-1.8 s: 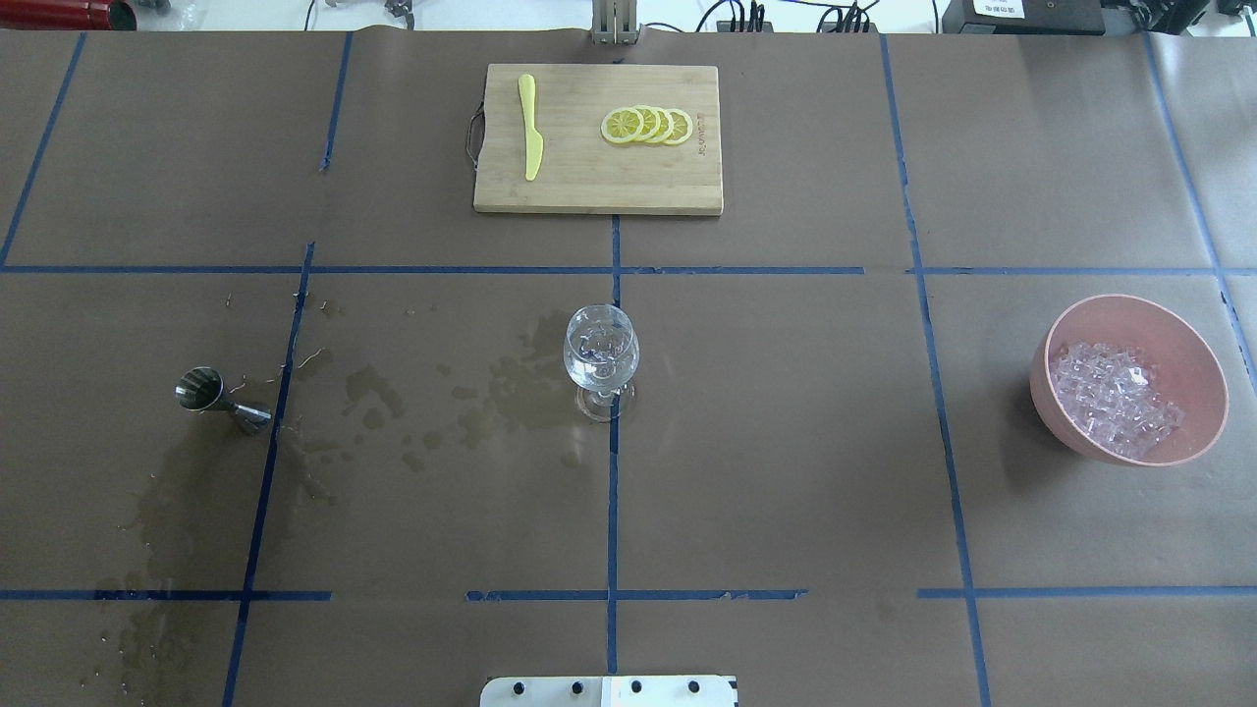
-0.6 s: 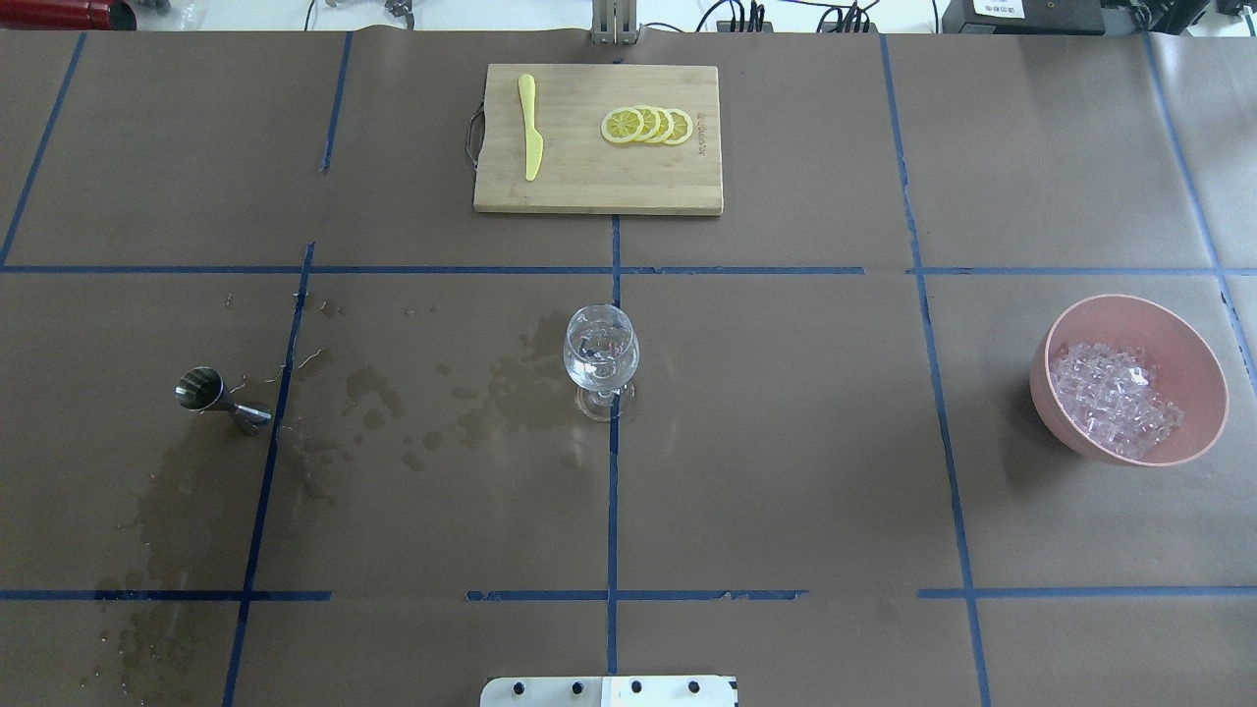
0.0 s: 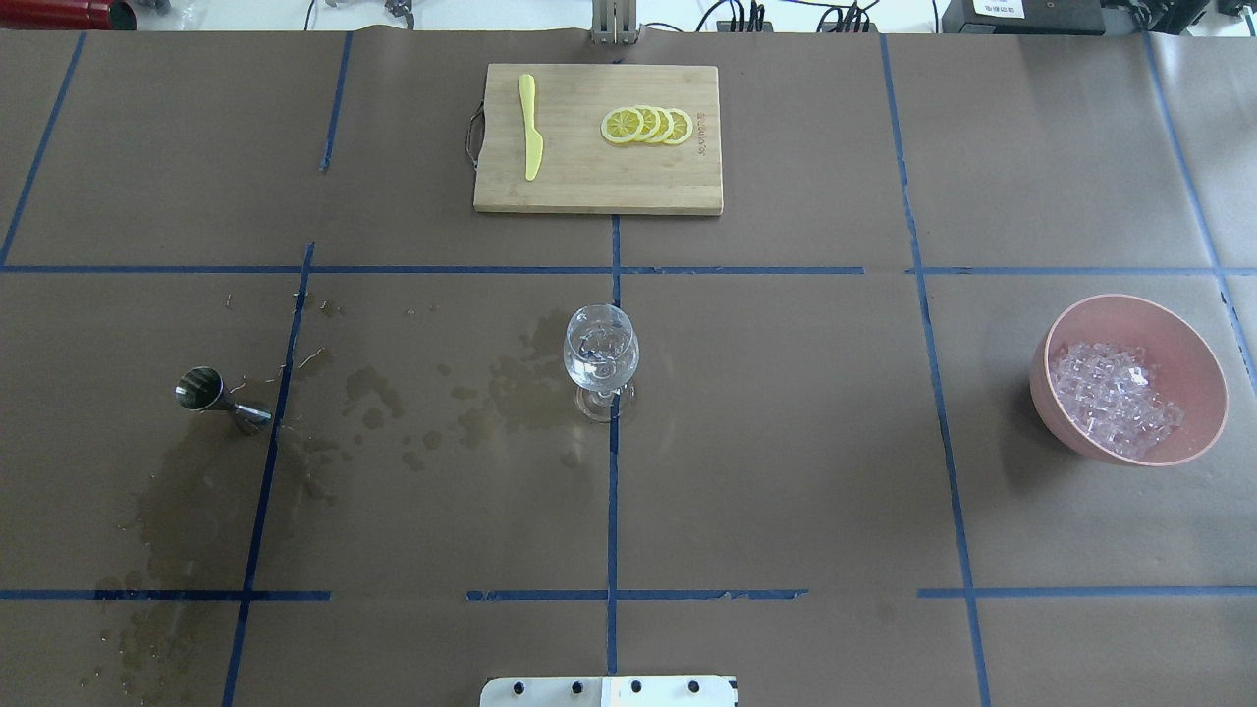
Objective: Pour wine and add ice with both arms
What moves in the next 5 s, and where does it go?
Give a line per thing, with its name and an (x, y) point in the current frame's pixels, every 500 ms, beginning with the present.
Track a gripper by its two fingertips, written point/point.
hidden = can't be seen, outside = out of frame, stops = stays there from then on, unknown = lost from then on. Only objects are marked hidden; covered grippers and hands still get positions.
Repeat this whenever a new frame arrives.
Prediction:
robot's left gripper: outside outside outside (39, 186)/(108, 214) (117, 257)/(193, 275) (145, 335)/(224, 349) (157, 363)/(234, 375) (197, 382)/(271, 393) (204, 387)/(262, 394) (214, 387)/(255, 391) (215, 394)/(257, 398)

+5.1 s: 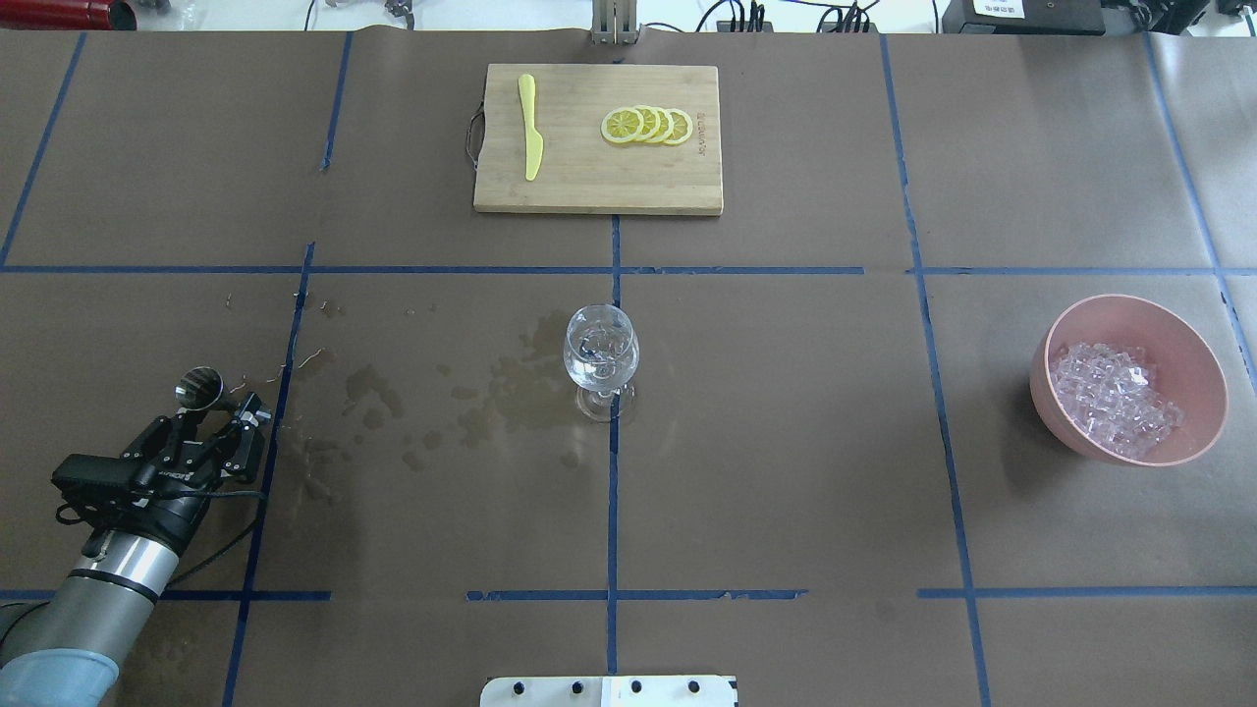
steel jigger: (220, 399) (220, 397) (213, 392) (223, 389) (299, 390) (375, 392) (450, 386) (525, 336) (542, 313) (539, 307) (534, 304)
robot's left gripper: (217, 395)/(257, 399) (231, 395)/(247, 397) (225, 389)/(240, 390) (213, 370)/(230, 376) (249, 364)/(267, 375) (349, 392)/(363, 407) (464, 379)/(475, 396) (520, 338)/(530, 356) (526, 320)/(536, 338) (505, 314)/(514, 333) (510, 319)/(517, 338)

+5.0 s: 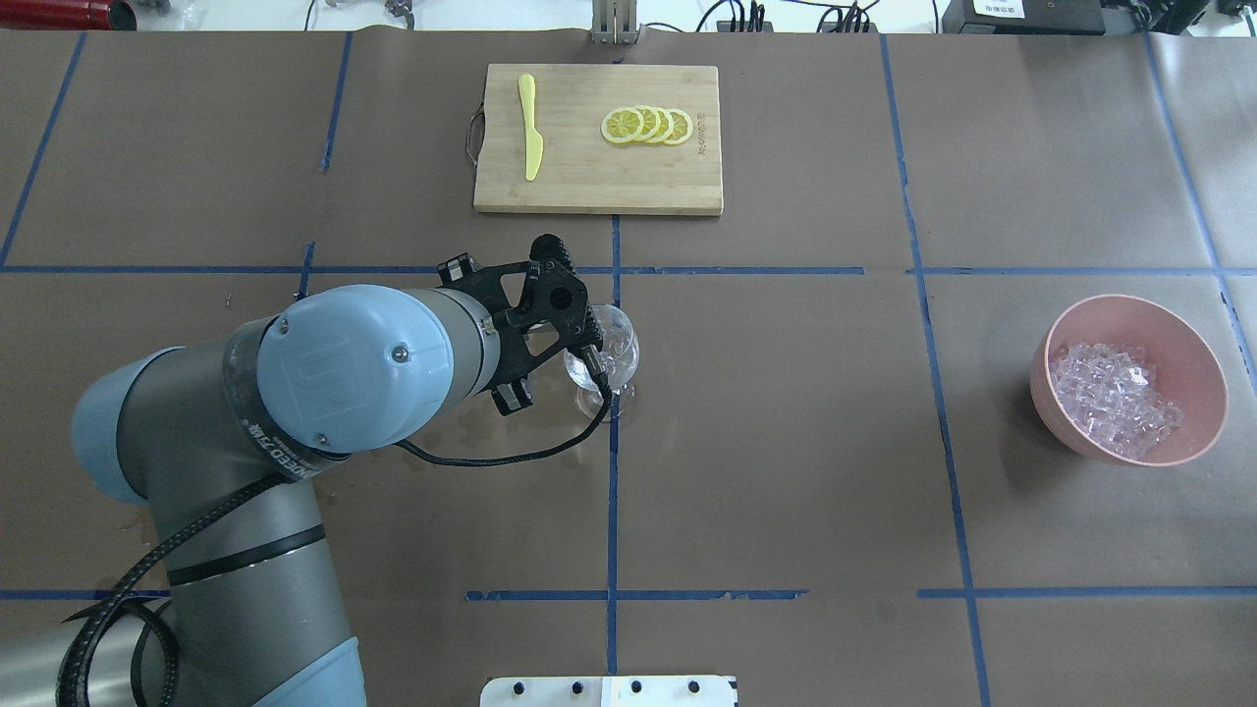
steel jigger: (534, 304) (529, 304) (525, 306) (516, 308) (515, 306) (513, 304) hidden (471, 220) (443, 215) (393, 222) (184, 252)
robot's left gripper: (510, 319)/(517, 338) (511, 318)/(517, 338) (507, 307)/(510, 327) (510, 307)/(511, 327) (512, 311)/(511, 332) (511, 302)/(511, 323) (489, 261)/(493, 283) (462, 242)/(473, 263) (414, 234)/(429, 252) (328, 257)/(346, 271) (195, 254)/(214, 263)

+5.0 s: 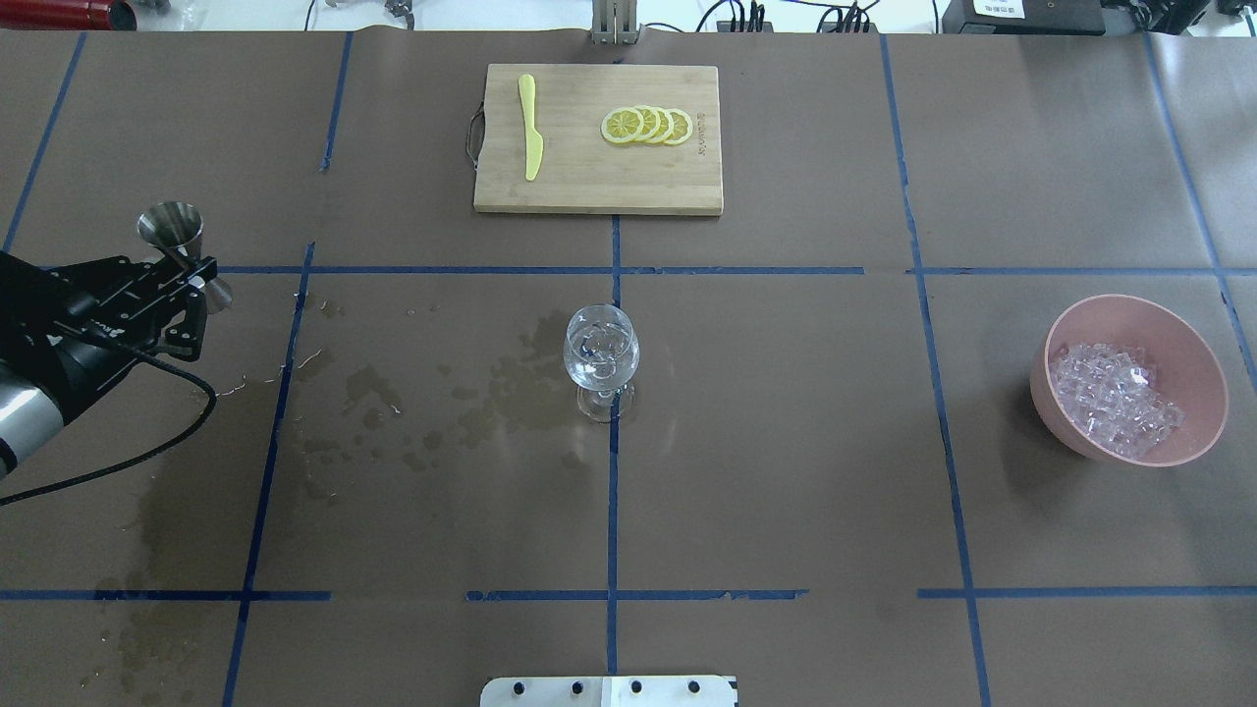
steel jigger: (185, 251) (148, 280) (167, 319) (193, 352) (211, 370) (218, 378) (225, 386) stops
robot's left gripper: (195, 254)/(214, 263) (158, 279)/(177, 283) (182, 331)/(199, 334) (211, 360)/(228, 362) (224, 373)/(240, 376) (234, 381)/(250, 384) (239, 386)/(254, 389) (239, 387)/(254, 390) (238, 387)/(253, 390) (233, 387)/(256, 391) (211, 381)/(258, 391)

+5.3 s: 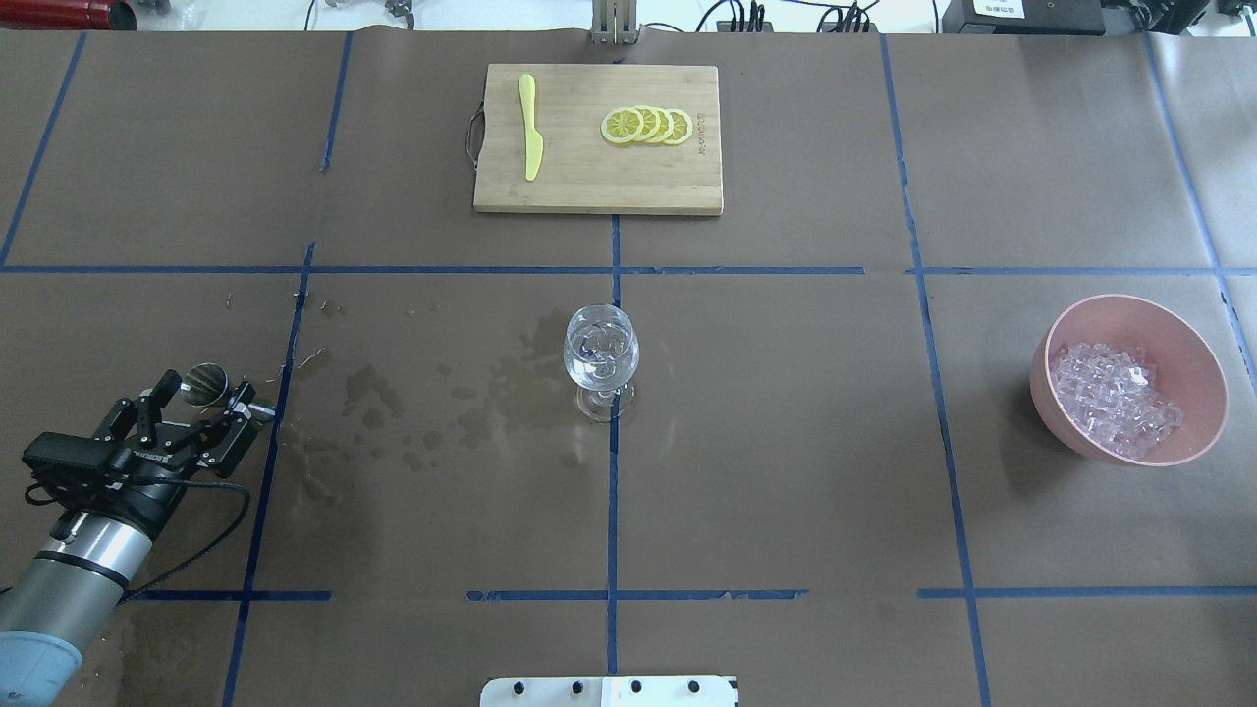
robot's left gripper: (177, 371)/(244, 382) (128, 345)/(204, 356) (131, 323)/(208, 343) (118, 268)/(196, 300) (36, 203)/(117, 243) outside outside outside outside stops
robot's right gripper: outside outside outside outside outside outside outside (1188, 290)/outside (1065, 330)/(1141, 322) (1086, 369)/(1153, 357) (1108, 386)/(1169, 376)

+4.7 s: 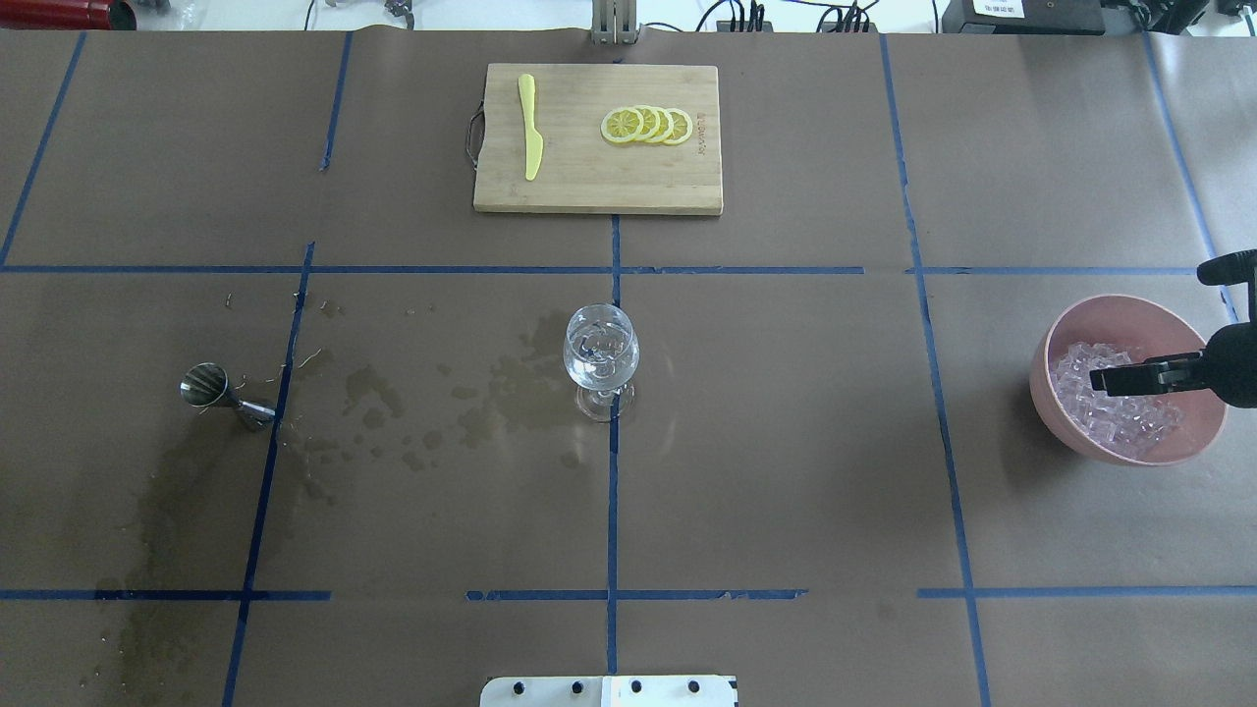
clear ice cube: (1131, 379) (1131, 379) (1131, 379) (1131, 377) (1123, 366) (1110, 331) (987, 322) (823, 323) (659, 325) hidden hidden
robot's right gripper: (1099, 381)/(1163, 370) (1112, 387)/(1170, 378) (1118, 387)/(1170, 379) (1128, 385)/(1152, 382) (1124, 376)/(1141, 373) (1120, 343)/(1137, 340) (1060, 297)/(1078, 295) (883, 269)/(903, 267) (686, 327)/(709, 325) (616, 337)/(639, 336) (597, 332)/(620, 330)

